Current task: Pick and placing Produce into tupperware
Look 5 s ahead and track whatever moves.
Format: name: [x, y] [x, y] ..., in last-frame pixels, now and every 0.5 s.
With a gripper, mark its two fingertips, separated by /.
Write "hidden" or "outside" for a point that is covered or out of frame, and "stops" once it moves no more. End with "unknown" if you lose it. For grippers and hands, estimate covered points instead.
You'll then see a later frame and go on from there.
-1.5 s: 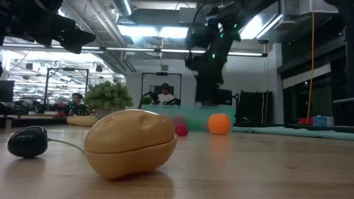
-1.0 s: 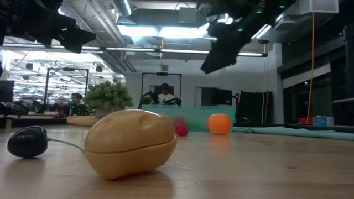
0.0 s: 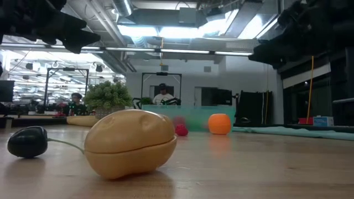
robot's left gripper: [100, 38]/[86, 27] [108, 53]/[96, 41] [113, 51]/[100, 40] [107, 76]/[94, 69] [114, 97]/[102, 97] [129, 108]/[114, 114] [128, 112]/[113, 117] [126, 127]/[110, 135] [127, 127]/[111, 135] [125, 129]/[110, 136] [128, 128]/[116, 133]
robot's right gripper: [253, 50]/[248, 57] [256, 55]/[251, 63] [256, 55]/[251, 64] [257, 59]/[252, 67] stops

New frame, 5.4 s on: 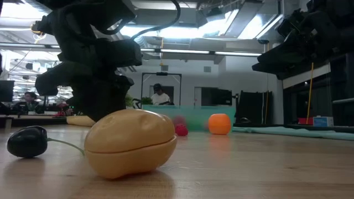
small red toy fruit: hidden hidden hidden [114, 95] [116, 68] [113, 50] [110, 47] [110, 45] [112, 49] [117, 55] [123, 53]
robot's left gripper: [126, 129]/[117, 133] [126, 129]/[118, 133] [125, 129]/[118, 132] [120, 114]/[114, 116] [120, 66]/[116, 64] [115, 50]/[112, 48] [111, 48]/[109, 46] [112, 46]/[109, 43] [114, 50]/[112, 47] [117, 56]/[116, 54] [124, 55]/[124, 52]

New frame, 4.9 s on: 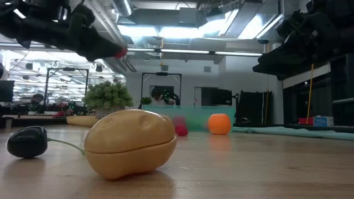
small red toy fruit: [121, 53] [132, 55] [150, 57] [167, 61] [171, 69] [169, 76] [167, 82] [169, 93] [173, 106] [182, 121] [182, 121]
robot's left gripper: [122, 53]/[122, 50] [134, 56]/[133, 53] [150, 55]/[151, 53] [169, 65]/[170, 63] [172, 72]/[173, 70] [167, 78]/[168, 77] [168, 84]/[168, 83] [169, 94]/[169, 93] [173, 109]/[173, 109] [172, 118]/[172, 118] [172, 118]/[172, 118]
robot's right gripper: [258, 61]/[252, 69] [258, 61]/[252, 69] [258, 61]/[252, 70] [258, 62]/[253, 70] [258, 62]/[253, 70] [259, 64]/[253, 72] [259, 68]/[253, 75] [259, 68]/[253, 76] stops

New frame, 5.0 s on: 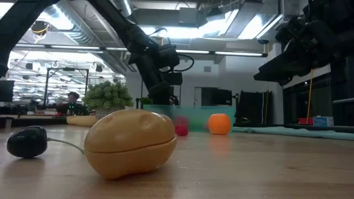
robot's left gripper: [172, 118]/[172, 118] [173, 105]/[173, 104] [169, 66]/[169, 64] [140, 34]/[138, 31] [118, 33]/[116, 31] [103, 37]/[102, 35] [101, 47]/[100, 46] [89, 36]/[89, 36] [89, 37]/[87, 35] [100, 45]/[96, 42] [121, 35]/[114, 30]

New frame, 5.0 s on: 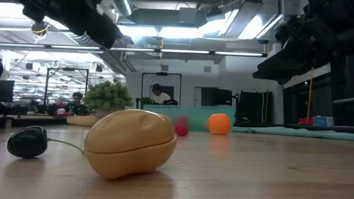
robot's left gripper: [121, 35]/[114, 30] [128, 61]/[118, 55] [121, 83]/[114, 81] [114, 112]/[108, 112] [115, 112]/[110, 111] [115, 107]/[109, 108] [113, 127]/[107, 131] [116, 132]/[111, 137] [116, 133]/[112, 136] [116, 133]/[113, 136] [110, 114]/[107, 115]

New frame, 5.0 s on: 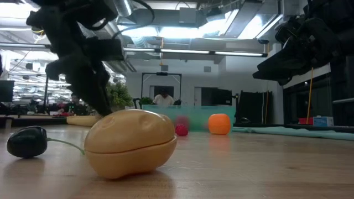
robot's left gripper: [110, 114]/[107, 115] [113, 78]/[111, 78] [119, 61]/[118, 59] [118, 53]/[116, 50] [121, 57]/[120, 54] [125, 58]/[125, 56] [143, 63]/[144, 61] [167, 63]/[169, 61] [175, 74]/[176, 73] [169, 79]/[170, 78] [162, 77]/[162, 76]

